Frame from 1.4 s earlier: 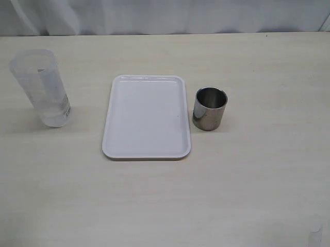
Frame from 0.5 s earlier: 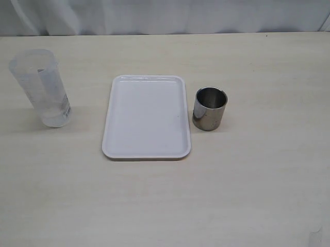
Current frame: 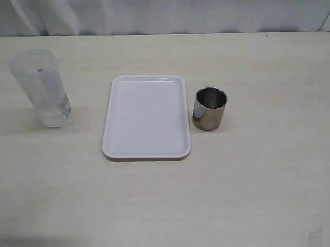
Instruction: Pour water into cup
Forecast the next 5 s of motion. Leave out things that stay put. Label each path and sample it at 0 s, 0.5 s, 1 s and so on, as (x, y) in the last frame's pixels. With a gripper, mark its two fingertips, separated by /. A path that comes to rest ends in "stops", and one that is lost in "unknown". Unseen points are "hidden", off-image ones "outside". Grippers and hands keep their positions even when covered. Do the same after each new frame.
clear plastic measuring cup: (43, 89) (43, 89) (43, 89) (43, 89) (43, 89) (43, 89) (43, 89) (44, 89) (46, 89) (49, 90) (51, 91)
robot's left gripper: outside outside/(30, 94) (12, 85)/(58, 96) (27, 83)/(69, 92) (30, 79)/(71, 87) (30, 78)/(71, 87) (30, 74)/(71, 82) (30, 67)/(71, 76) (40, 70)/(69, 76) (45, 70)/(73, 78) (49, 71)/(76, 80)
robot's right gripper: outside outside outside outside outside outside outside outside outside outside (284, 79)/outside

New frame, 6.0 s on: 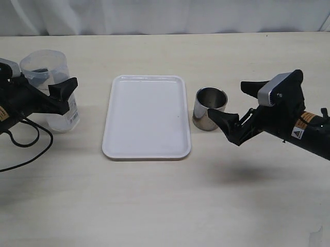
clear plastic measuring cup: (52, 91) (52, 91) (52, 91) (52, 91) (52, 91) (52, 91) (53, 92) (64, 80) (83, 62) (95, 51) (96, 52)
stainless steel cup: (209, 109) (209, 109) (209, 109) (210, 108) (210, 108) (210, 108) (209, 98) (191, 91) (159, 92) (139, 92) (134, 93)
robot's left gripper: (49, 71)/(76, 80) (50, 71)/(77, 80) (50, 71)/(77, 80) (50, 71)/(77, 80) (50, 71)/(77, 80) (51, 72)/(77, 81) (51, 72)/(78, 81) (62, 59)/(87, 71) (90, 32)/(112, 49) (102, 35)/(122, 59) (103, 34)/(122, 60)
robot's right gripper: (208, 111)/(239, 86) (202, 116)/(231, 94) (193, 119)/(217, 96) (189, 114)/(212, 93) (189, 113)/(211, 93) (190, 113)/(205, 97) (187, 107)/(201, 89) (158, 98)/(171, 77) (122, 101)/(133, 80) (121, 102)/(131, 80) (115, 106)/(124, 84)

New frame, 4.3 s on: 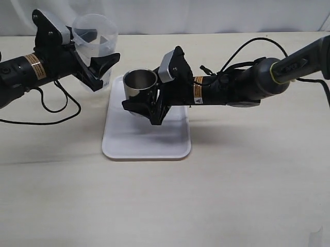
stainless steel cup: (140, 92) (136, 93) (132, 93) (129, 94) (129, 94) (129, 94) (129, 94) (129, 92) (128, 91) (127, 94) (120, 100)
robot's left gripper: (99, 33)/(120, 55) (102, 35)/(122, 59) (103, 33)/(121, 61) (103, 32)/(121, 62) (104, 32)/(120, 63) (105, 31)/(120, 63) (106, 30)/(118, 64) stops
robot's right gripper: (122, 104)/(132, 82) (119, 101)/(129, 80) (112, 108)/(119, 85) (111, 107)/(119, 84) (111, 107)/(119, 84) (111, 107)/(119, 84) (111, 107)/(119, 84) (111, 107)/(119, 84) (111, 107)/(119, 84) (109, 106)/(117, 84) (101, 117)/(107, 93)

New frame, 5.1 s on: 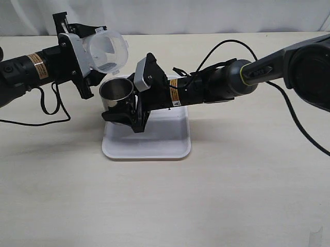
clear plastic measuring cup: (96, 51) (96, 53) (97, 53) (97, 53) (98, 52) (98, 50) (98, 49) (97, 46) (96, 43) (96, 41) (96, 40)
robot's left gripper: (107, 29)/(117, 63) (108, 34)/(116, 67) (109, 33)/(116, 66) (110, 33)/(115, 66) (111, 34)/(115, 66) (113, 35)/(114, 66) (114, 35)/(114, 65) (115, 32)/(113, 60) (115, 29)/(113, 56) (115, 27)/(113, 54) (115, 26)/(113, 53)
robot's right gripper: (101, 116)/(108, 92) (104, 109)/(113, 86) (104, 110)/(111, 87) (102, 115)/(109, 91) stops

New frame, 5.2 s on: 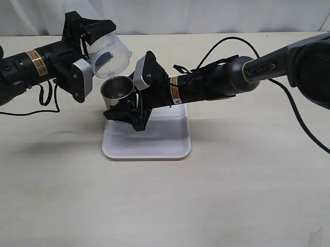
clear plastic measuring cup: (96, 39) (96, 39) (95, 39) (73, 27) (46, 22) (41, 29) (41, 34) (42, 36) (42, 37) stops
stainless steel cup: (119, 99) (119, 99) (119, 99) (119, 99) (119, 99) (119, 99) (119, 99) (119, 99) (119, 98) (122, 97) (124, 95)
robot's left gripper: (115, 26)/(113, 53) (115, 25)/(113, 53) (115, 25)/(114, 53) outside/(96, 29) outside/(60, 5) (20, 16)/(47, 17) (31, 22)/(57, 24) (28, 23)/(60, 26) (28, 33)/(63, 36) (19, 34)/(56, 37) (1, 22)/(28, 23)

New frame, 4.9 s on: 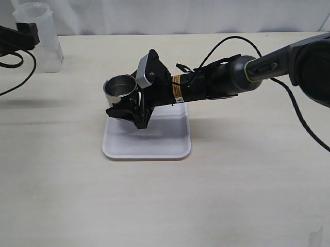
stainless steel cup: (122, 97) (136, 87) (150, 78) (152, 86) (152, 89) stops
robot's left gripper: (1, 26)/(37, 26) (9, 19)/(9, 19) outside outside outside outside outside outside outside outside outside
robot's right gripper: (105, 112)/(113, 88) (118, 102)/(126, 80) (132, 87)/(142, 68) (134, 94)/(145, 76) (135, 98)/(146, 80) (132, 95)/(146, 72) (141, 63)/(151, 49) (149, 42)/(150, 41) outside outside outside

